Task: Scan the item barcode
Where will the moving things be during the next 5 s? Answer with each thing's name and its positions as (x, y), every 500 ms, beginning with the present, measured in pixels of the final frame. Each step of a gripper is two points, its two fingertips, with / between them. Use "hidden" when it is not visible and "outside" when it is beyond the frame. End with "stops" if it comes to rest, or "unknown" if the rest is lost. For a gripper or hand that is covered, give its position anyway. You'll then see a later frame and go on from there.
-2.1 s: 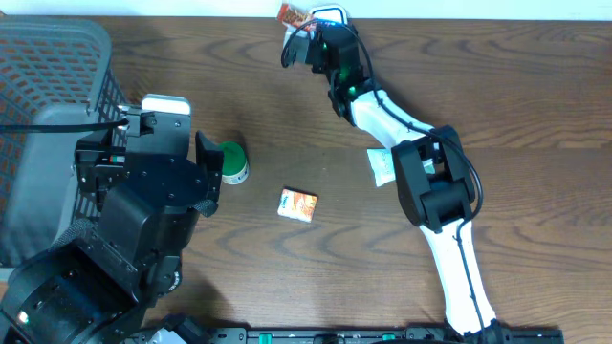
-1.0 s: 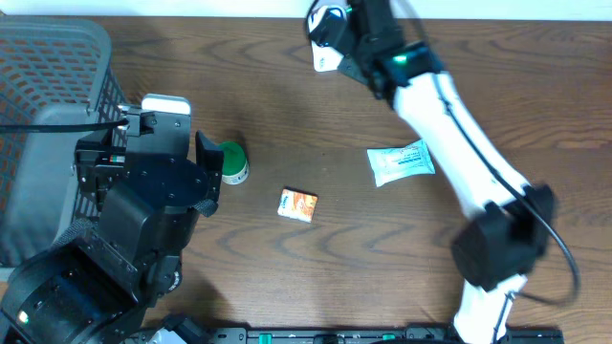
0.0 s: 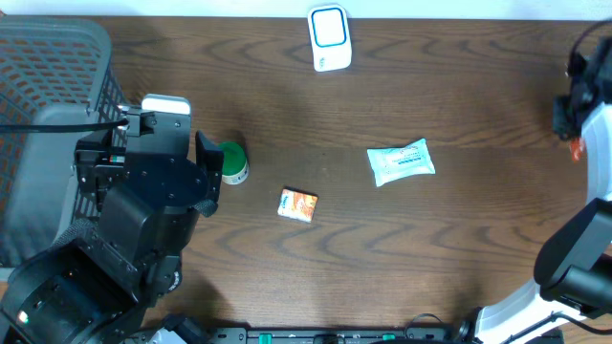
red candy bar: (577, 140) (589, 179) (601, 218) stops
light blue wipes packet: (401, 162) (401, 162) (401, 162) (401, 162) (403, 163) (417, 164) (430, 165) (454, 161) (432, 170) (404, 181) (387, 187)
robot's right gripper: (587, 120)/(587, 120) outside (537, 151)/(580, 171) (449, 140)/(472, 156) (416, 147)/(437, 160) (397, 154)/(406, 158) (404, 170)/(404, 170) (465, 148)/(465, 148) (456, 145)/(456, 145) (392, 178)/(392, 178) (355, 202)/(365, 193)

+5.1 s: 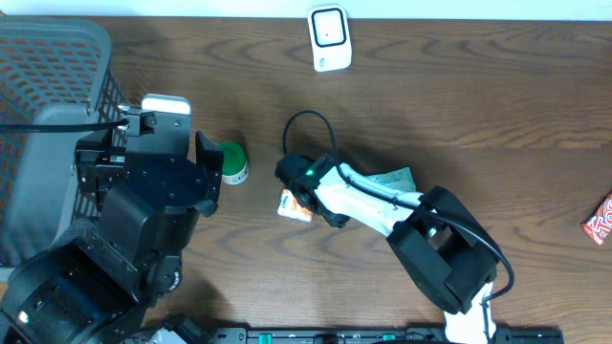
light blue wipes packet: (384, 188) (384, 191) (384, 191) (384, 191) (384, 191) (384, 190) (385, 189) (387, 183) (395, 175) (402, 169) (402, 169)
robot's right gripper: (350, 204)/(362, 194) (345, 194)/(348, 192) (423, 162)/(423, 162) (426, 180)/(426, 180) (409, 203)/(409, 203) (395, 209)/(395, 209) (377, 216)/(381, 216) (361, 193)/(365, 192) (347, 166)/(383, 164) (352, 163)/(383, 168) (384, 158)/(421, 176)

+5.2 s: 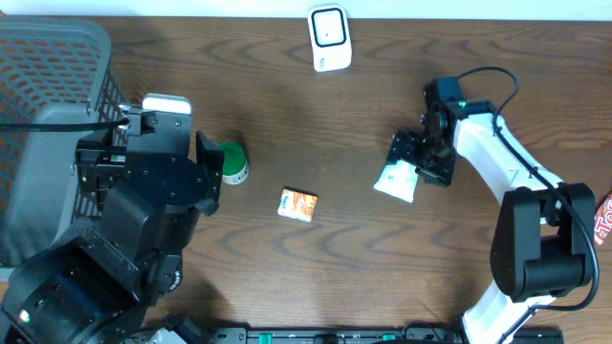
light blue wipes packet: (402, 169) (402, 169) (411, 174) (414, 175) (414, 175) (414, 175) (414, 175) (414, 173) (409, 192) (403, 155) (403, 155)
robot's right gripper: (389, 162)/(424, 179) (392, 163)/(424, 175) (407, 165)/(434, 178) (401, 170)/(437, 187) (424, 157)/(466, 171) (413, 173)/(451, 186) (420, 171)/(456, 188) (425, 160)/(437, 166) (424, 175)/(424, 175) (433, 165)/(440, 169) (406, 160)/(436, 174)

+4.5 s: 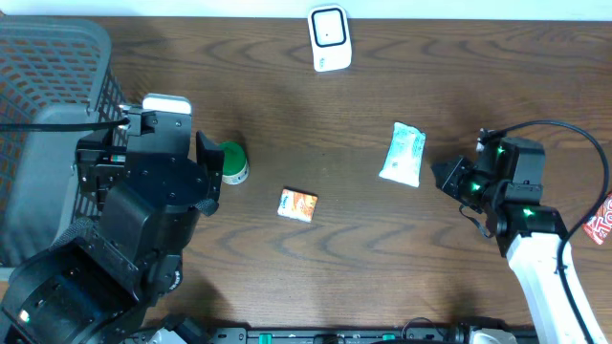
light blue wipes packet: (403, 155) (403, 155) (403, 155) (403, 157) (405, 163) (411, 151) (418, 134) (425, 118) (431, 99) (405, 94) (361, 65)
robot's right gripper: (433, 165)/(440, 169) (406, 160)/(436, 174) (391, 144)/(420, 154) (395, 151)/(395, 151) (403, 162)/(403, 162) (408, 152)/(408, 152) (420, 120)/(420, 120) (431, 104)/(431, 104) (440, 87)/(440, 87) (424, 78)/(424, 78) (368, 55)/(368, 55)

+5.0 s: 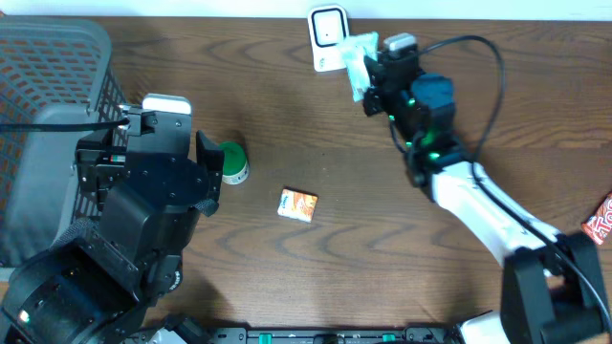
light blue wipes packet: (361, 65) (346, 29) (328, 8) (309, 19) (292, 34) hidden hidden hidden (540, 112) stops
robot's right gripper: (368, 55)/(368, 55) (352, 22)/(352, 22) outside (300, 24)/(300, 24) (289, 32)/(289, 32) (310, 41)/(310, 41) (434, 44)/(434, 44) (553, 125)/(553, 125) (526, 131)/(567, 146) (517, 98)/(564, 97) (514, 109)/(559, 105)

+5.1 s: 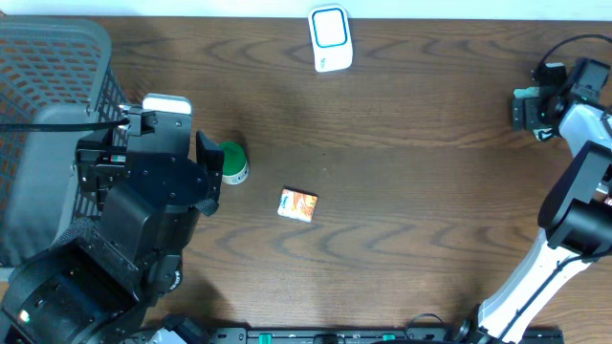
light blue wipes packet: (540, 112) (542, 109) (556, 127) (595, 169) (599, 174) stops
small orange tissue pack: (297, 204) (297, 204) (297, 204) (297, 204) (297, 204) (297, 204) (297, 204) (297, 204) (318, 224) (350, 226) (373, 215)
robot's right gripper: (518, 111)/(564, 107) (532, 112)/(566, 111) (546, 131)/(566, 133) (589, 174)/outside (548, 80)/(593, 95) (400, 123)/(412, 128) (287, 168)/(307, 164) (275, 183)/(288, 181) (283, 225)/(290, 223) (340, 239)/(349, 235) (327, 215)/(372, 203)

